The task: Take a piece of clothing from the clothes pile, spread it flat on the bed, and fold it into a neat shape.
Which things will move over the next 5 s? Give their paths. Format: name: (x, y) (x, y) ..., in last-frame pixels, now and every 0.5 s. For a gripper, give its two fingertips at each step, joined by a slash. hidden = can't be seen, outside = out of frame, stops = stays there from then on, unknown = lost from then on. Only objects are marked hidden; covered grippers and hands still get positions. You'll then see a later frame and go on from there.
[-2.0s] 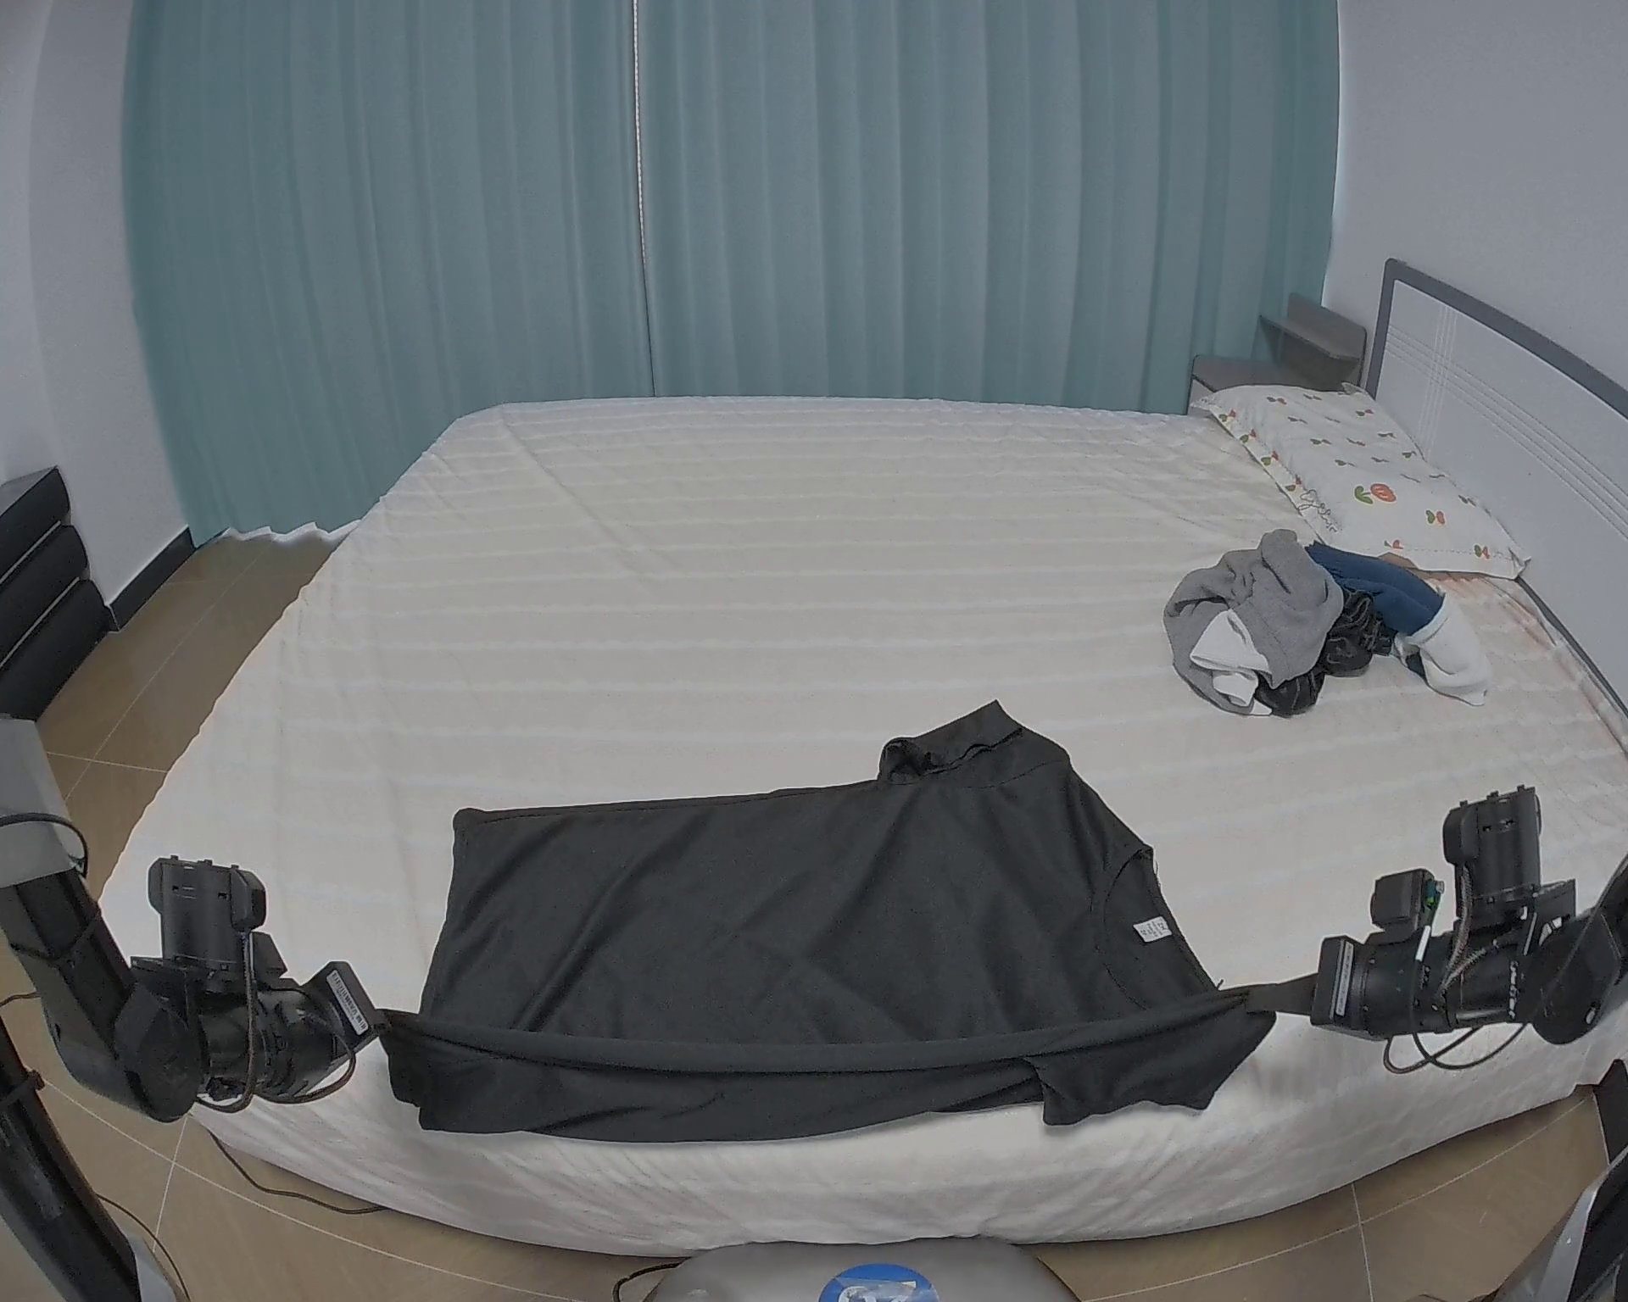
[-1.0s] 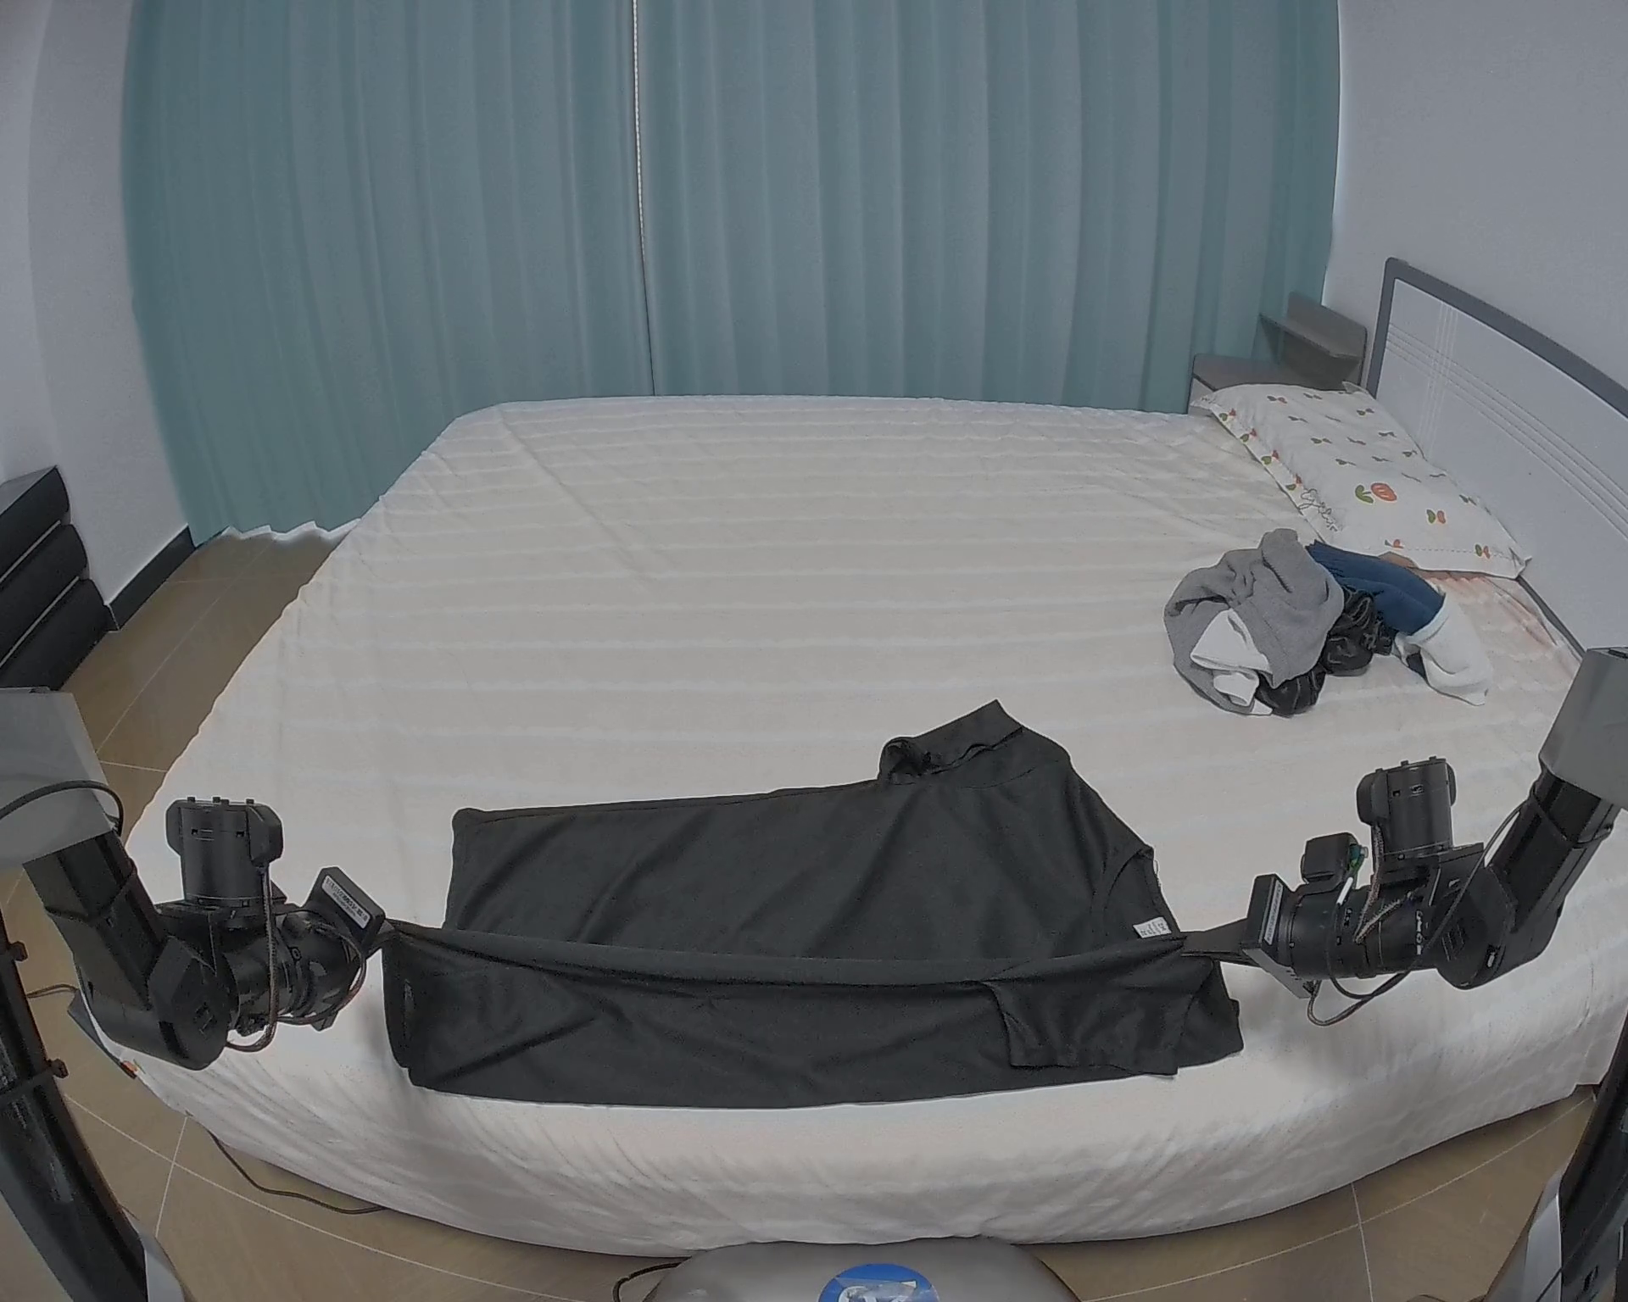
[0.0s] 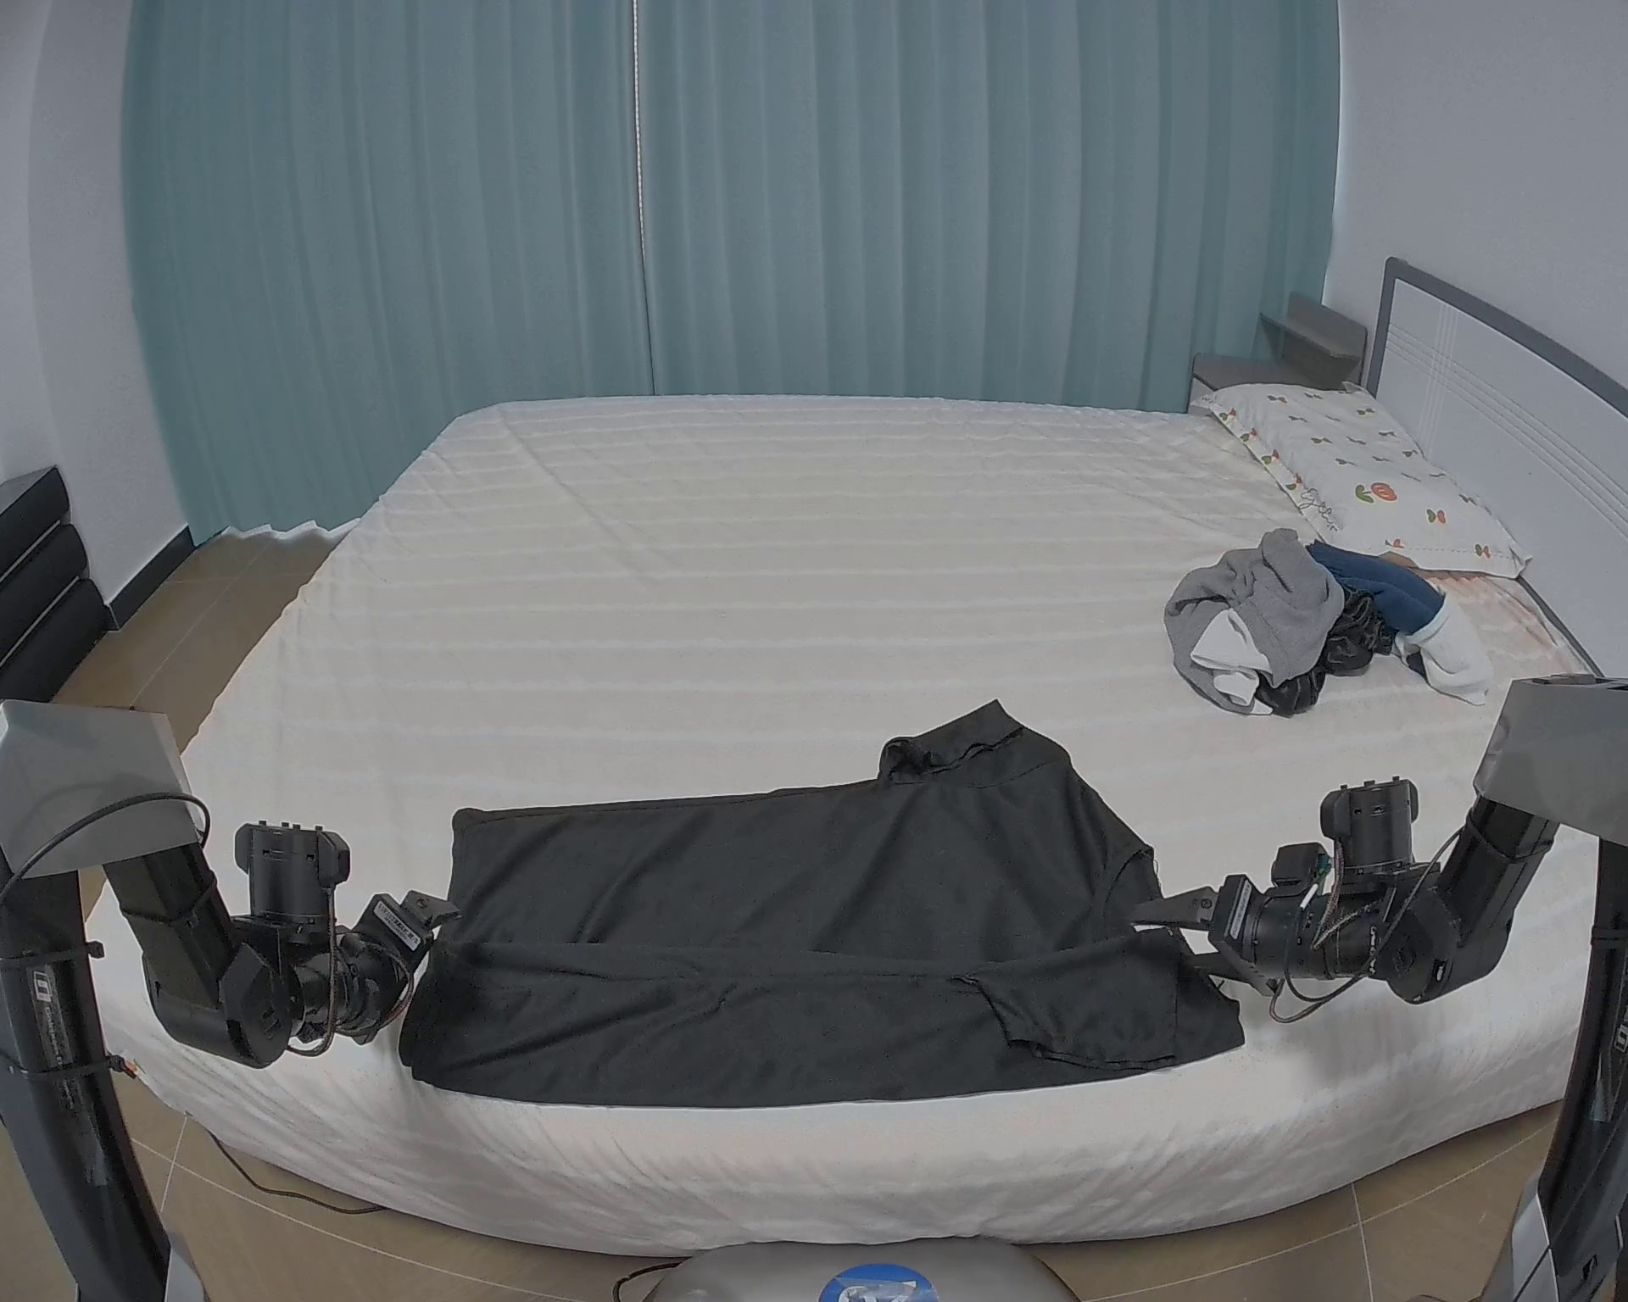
robot's left gripper: (400, 995)/(455, 912) (406, 990)/(449, 896) (393, 958)/(435, 863) (424, 954)/(482, 874) (428, 964)/(488, 890) (446, 954)/(450, 951) (433, 905)/(436, 900) stops
robot's right gripper: (1141, 904)/(1189, 948) (1161, 864)/(1203, 933) (1157, 877)/(1200, 945) (1152, 888)/(1196, 954) (1149, 891)/(1193, 957) (1149, 890)/(1193, 956) (1149, 889)/(1193, 955) (1150, 888)/(1194, 955) (1130, 875)/(1180, 937) (1131, 865)/(1182, 922) (1144, 914)/(1154, 924)

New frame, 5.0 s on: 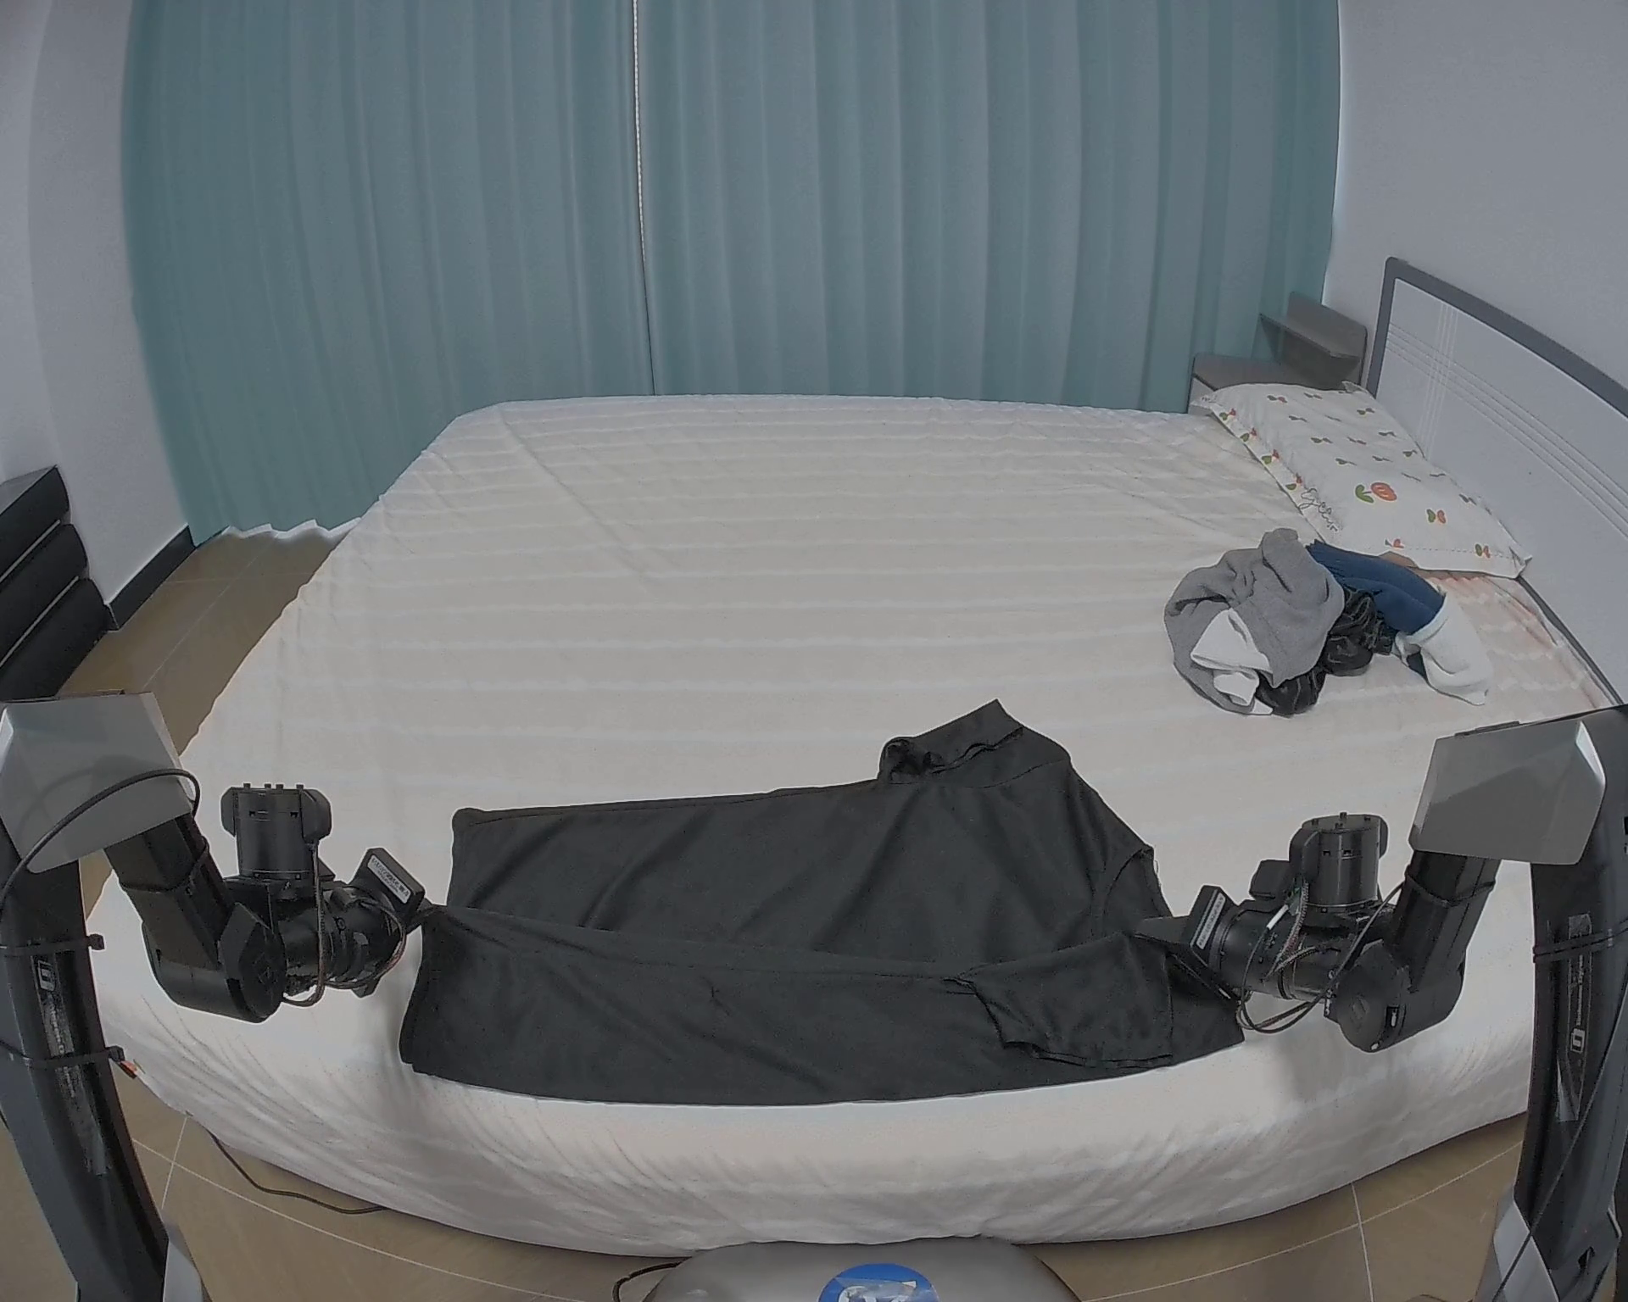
black T-shirt: (832, 931) (832, 926) (832, 923) (832, 923) (829, 899) (827, 879) stops
robot's left gripper: (427, 909)/(429, 904) (427, 910)/(430, 906) (429, 921)/(432, 916) (405, 955)/(456, 874) stops
robot's right gripper: (1144, 914)/(1154, 924) (1166, 887)/(1169, 890) (1163, 890)/(1166, 893) (1147, 847)/(1193, 911) (1097, 906)/(1151, 971) (1067, 896)/(1121, 968) (1051, 899)/(1110, 968) (1042, 906)/(1106, 973) (1080, 933)/(1084, 937) (1091, 909)/(1094, 913) (1107, 895)/(1110, 900)

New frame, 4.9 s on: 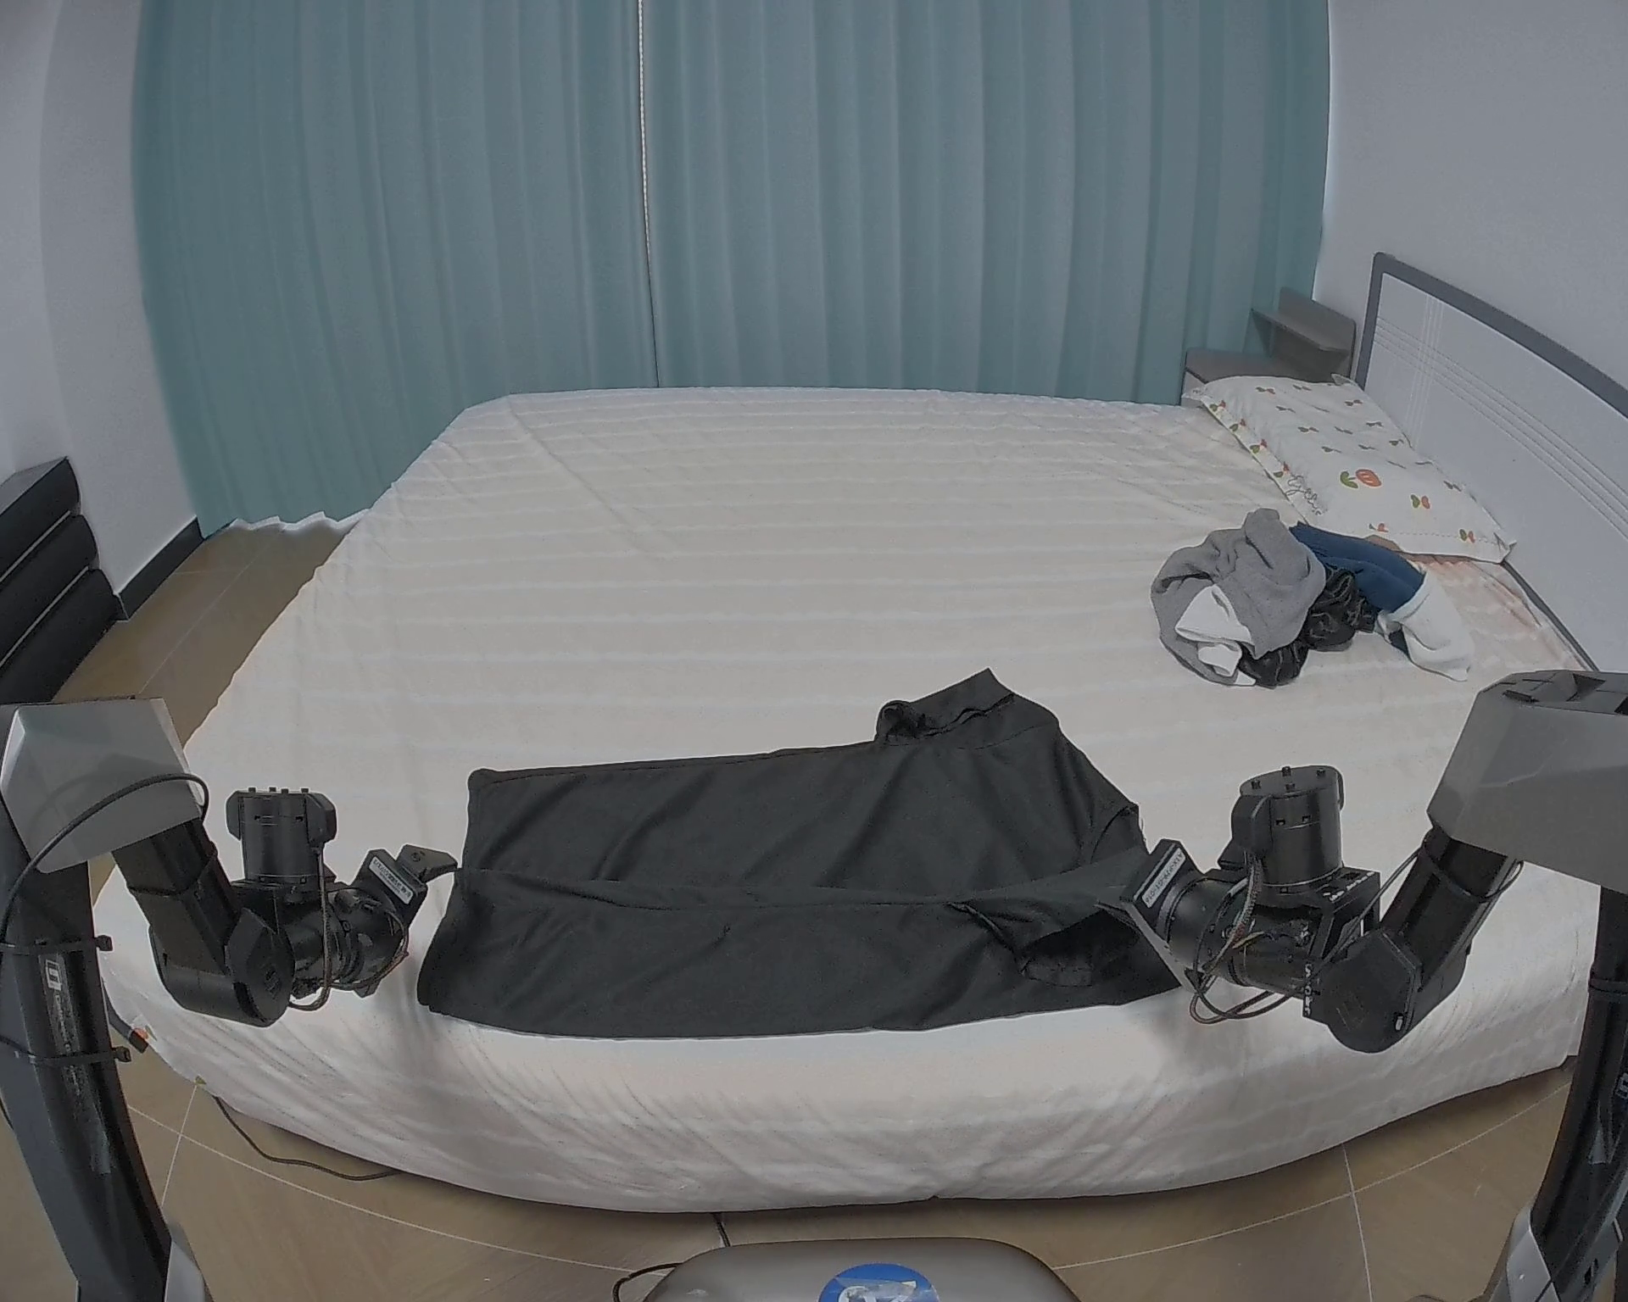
black T-shirt: (827, 877) (827, 877) (827, 877) (827, 877) (827, 877) (827, 877) (827, 880) (830, 894) (832, 916) (834, 937) (834, 946)
robot's left gripper: (403, 946)/(451, 862) (403, 947)/(451, 863) (403, 947)/(451, 863) (403, 946)/(451, 862) (403, 946)/(451, 862) (403, 946)/(451, 861) (402, 945)/(447, 859) (399, 945)/(444, 858) (400, 945)/(444, 859) (412, 945)/(471, 875) (436, 948)/(470, 914)
robot's right gripper: (1107, 887)/(1110, 891) (1107, 927)/(1119, 938) (1116, 882)/(1181, 948) (1112, 856)/(1170, 924) (1135, 888)/(1144, 899) (1151, 874)/(1153, 877) (1143, 796)/(1180, 876) (1144, 803)/(1179, 884) (1137, 812)/(1173, 892) stops

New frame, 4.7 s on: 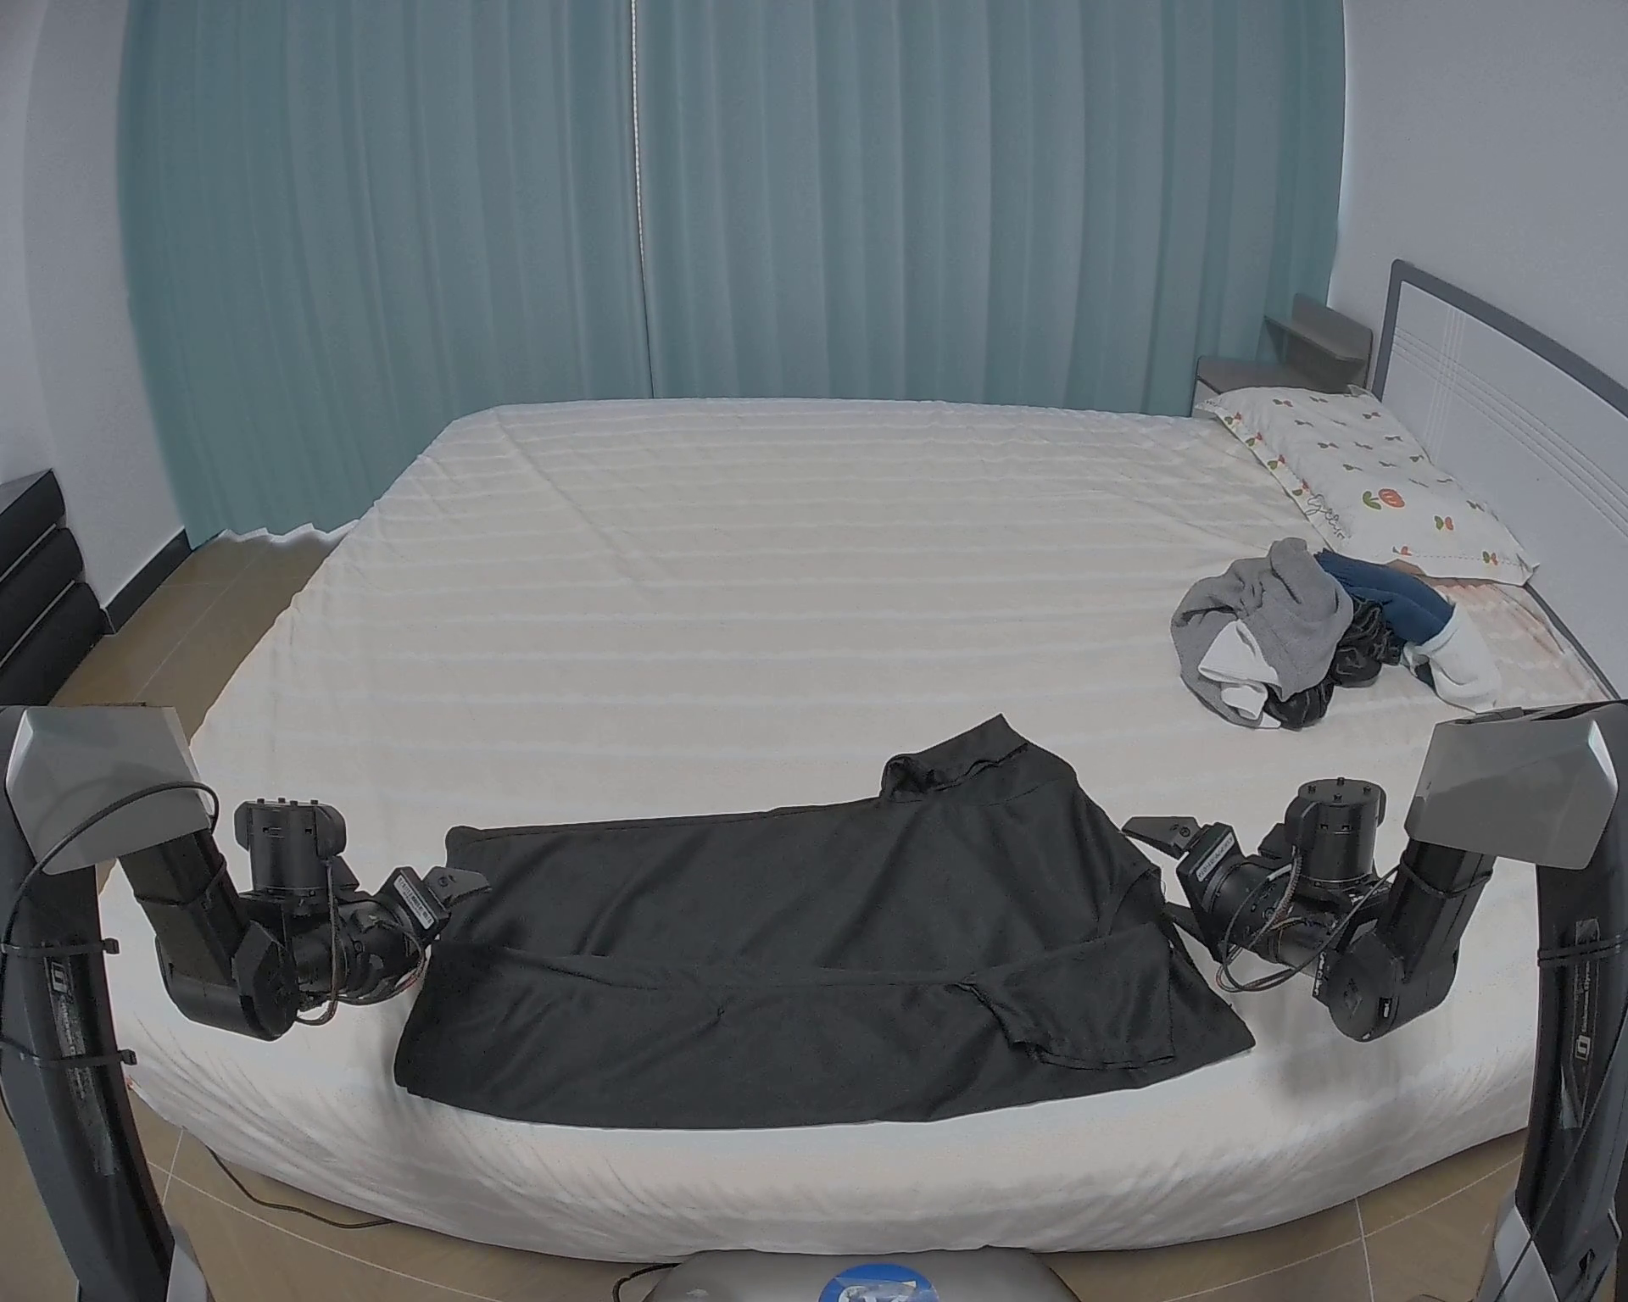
robot's left gripper: (421, 951)/(482, 883) (447, 950)/(451, 947) (435, 972)/(439, 969) (426, 988)/(431, 985) (404, 990)/(410, 986) (412, 970)/(416, 966) (423, 977)/(427, 973) (408, 993)/(446, 961) (411, 985)/(477, 902) (415, 963)/(473, 871) (420, 967)/(477, 875)

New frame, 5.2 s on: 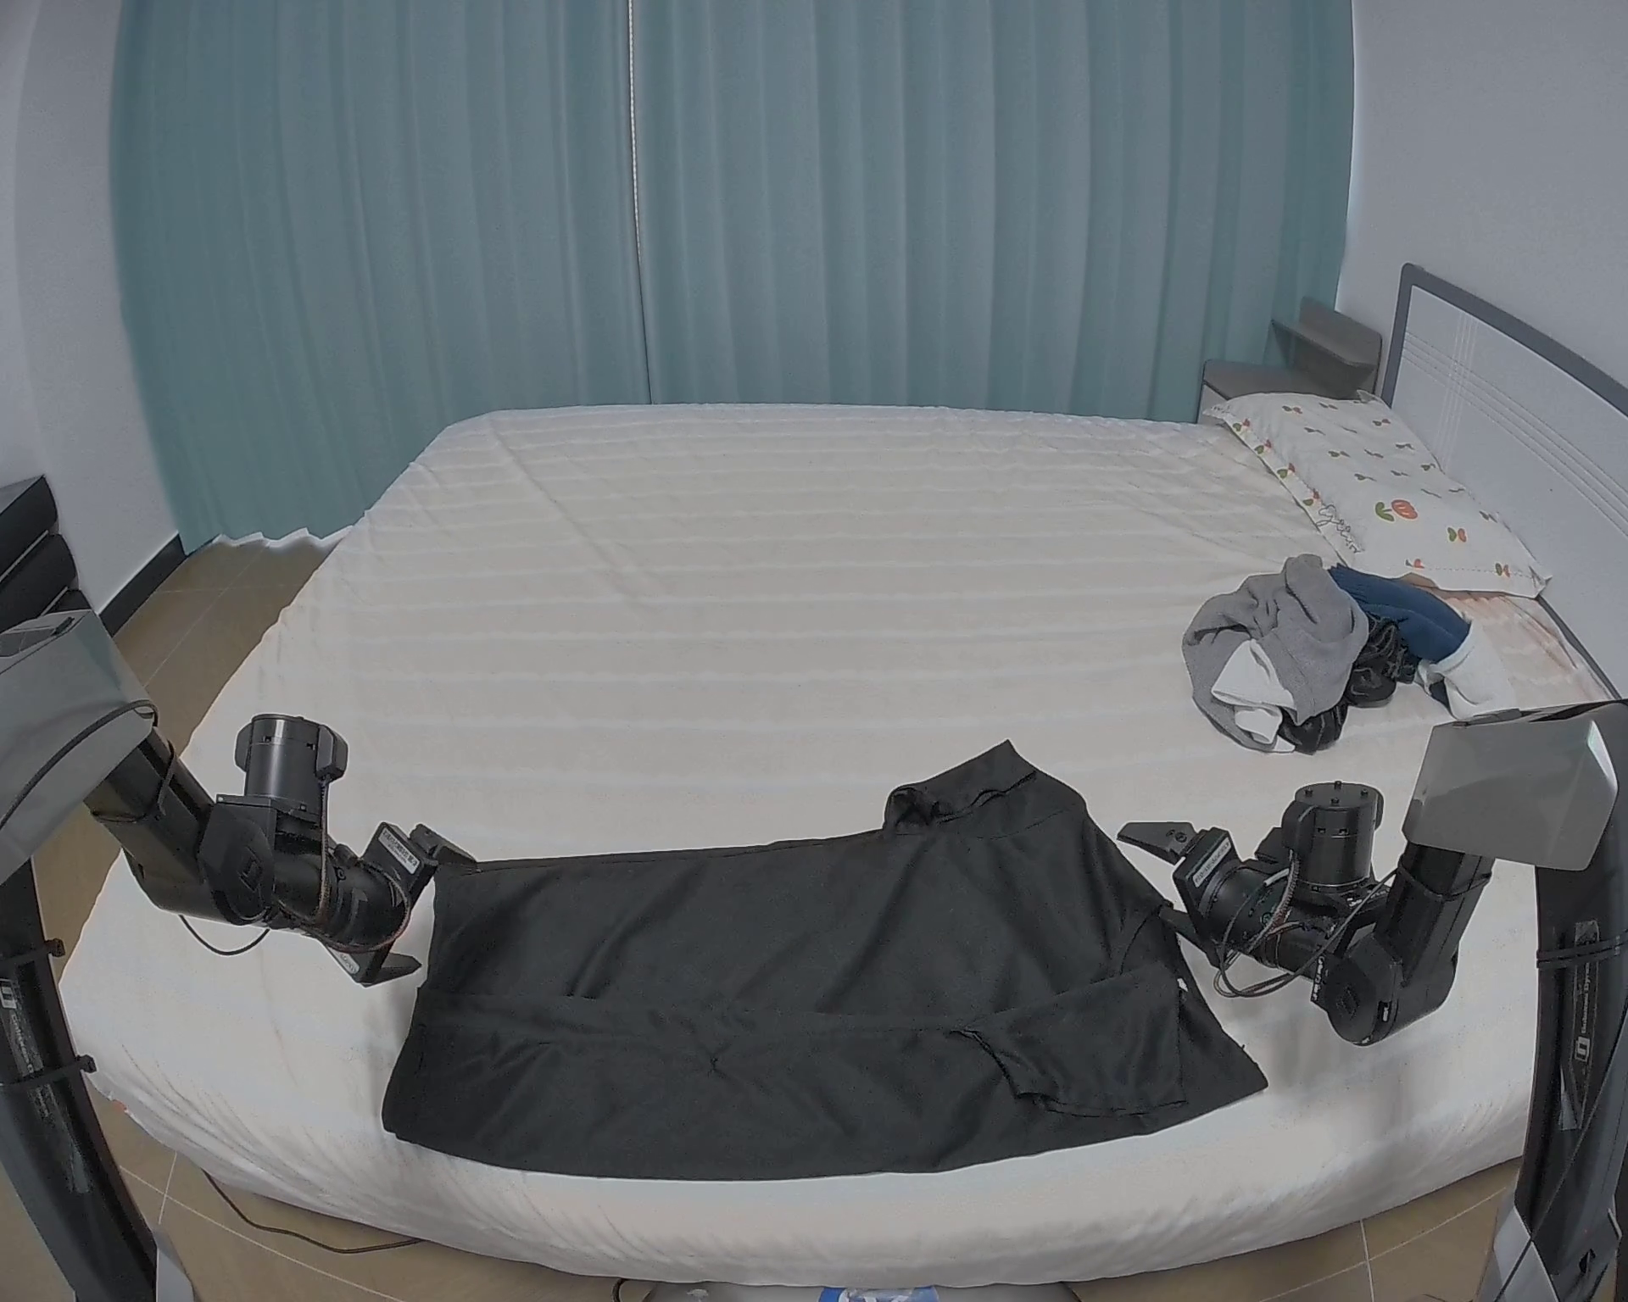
robot's left gripper: (419, 959)/(473, 864) (418, 950)/(468, 853) (421, 912)/(470, 815) (433, 863)/(494, 783) (447, 886)/(511, 821) (460, 906)/(523, 855) (475, 870)/(479, 866) stops
robot's right gripper: (1129, 822)/(1166, 901) (1128, 822)/(1166, 901) (1125, 823)/(1163, 902) (1120, 829)/(1159, 908) (1118, 835)/(1157, 912) (1117, 835)/(1157, 912) (1102, 822)/(1152, 892) (1065, 728)/(1127, 790) (1064, 734)/(1128, 782) (1081, 781)/(1105, 798) (1120, 757)/(1123, 759)

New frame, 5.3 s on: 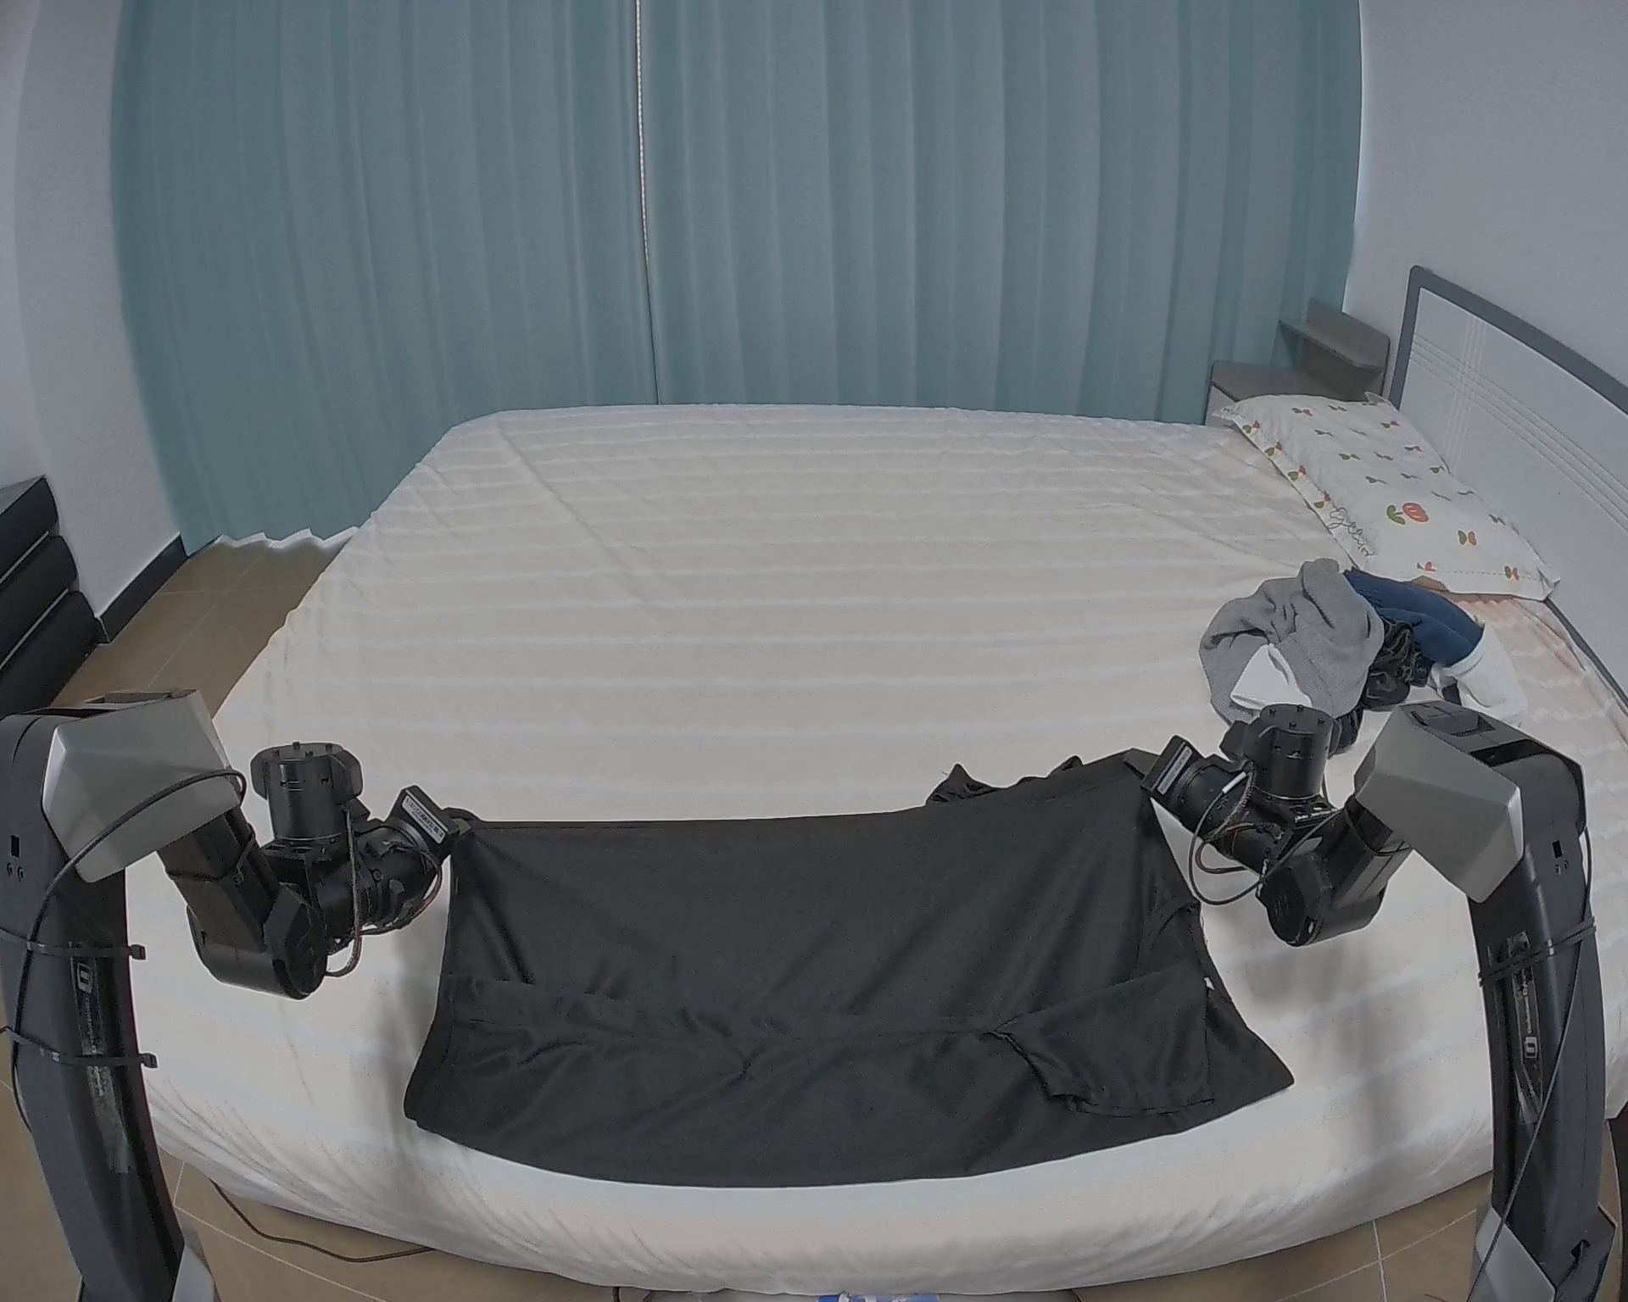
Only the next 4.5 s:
black T-shirt: (852, 979) (852, 973) (852, 974) (852, 980) (852, 986) (850, 1011) (854, 1031) stops
robot's left gripper: (461, 830)/(463, 826) (454, 832)/(456, 827) (451, 833)/(453, 828) (453, 828)/(456, 824) (439, 845)/(442, 842) (427, 890)/(431, 887) (414, 979)/(418, 977) (384, 1023)/(461, 1002) (365, 929)/(439, 886) (406, 943)/(469, 875)
robot's right gripper: (1141, 743)/(1143, 746) (1150, 725)/(1153, 727) (1149, 738)/(1152, 740) (1160, 754)/(1164, 757) (1160, 775)/(1163, 778) (1180, 833)/(1183, 835) (1197, 919)/(1201, 920) (1176, 915)/(1234, 931) (1183, 831)/(1237, 879) (1160, 805)/(1207, 867)

